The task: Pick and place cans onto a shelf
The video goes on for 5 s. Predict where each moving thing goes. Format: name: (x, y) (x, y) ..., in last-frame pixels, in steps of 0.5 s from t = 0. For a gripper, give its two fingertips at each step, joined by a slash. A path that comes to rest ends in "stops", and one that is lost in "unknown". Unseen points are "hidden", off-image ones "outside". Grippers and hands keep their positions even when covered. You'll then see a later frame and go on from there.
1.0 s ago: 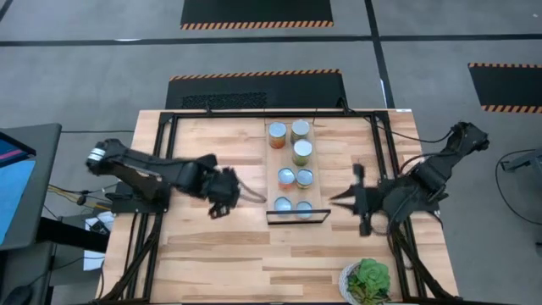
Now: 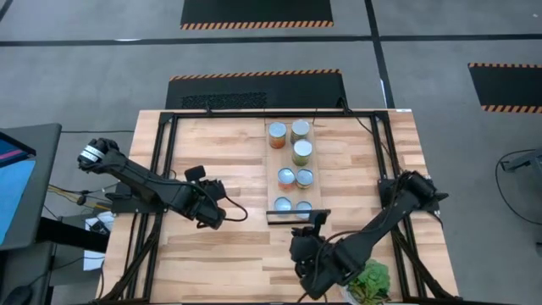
robot's left gripper: (213, 188)/(215, 193) (210, 189)/(212, 194) (213, 190)/(214, 195) (213, 189)/(215, 194) (214, 189)/(215, 194) (214, 189)/(216, 194) (215, 190)/(216, 194) (215, 190)/(216, 195) (218, 191)/(220, 196) (218, 191)/(220, 196) (214, 203)/(215, 208)
robot's right gripper: (292, 231)/(293, 227) (295, 236)/(296, 233) (298, 231)/(298, 230) (301, 227)/(301, 227) (303, 220)/(304, 220) (303, 217)/(303, 217) (304, 216)/(305, 215) (304, 217)/(305, 216) (300, 240)/(301, 239) (295, 259)/(296, 257) (313, 292)/(313, 288)

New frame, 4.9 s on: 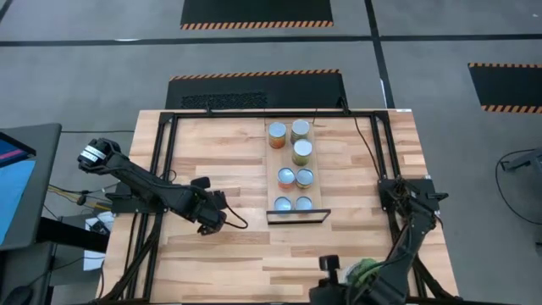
robot's left gripper: (214, 203)/(215, 208) (229, 197)/(228, 203) (206, 177)/(204, 182) (206, 188)/(203, 193) (210, 196)/(207, 201) (212, 201)/(209, 206) (214, 197)/(212, 202) (213, 189)/(211, 194) stops
robot's right gripper: (312, 290)/(312, 286) (331, 264)/(330, 260) (365, 265)/(362, 261) (355, 249)/(353, 246) (352, 238)/(350, 236) (347, 228)/(345, 226) (339, 209)/(337, 207) (339, 192)/(338, 189) stops

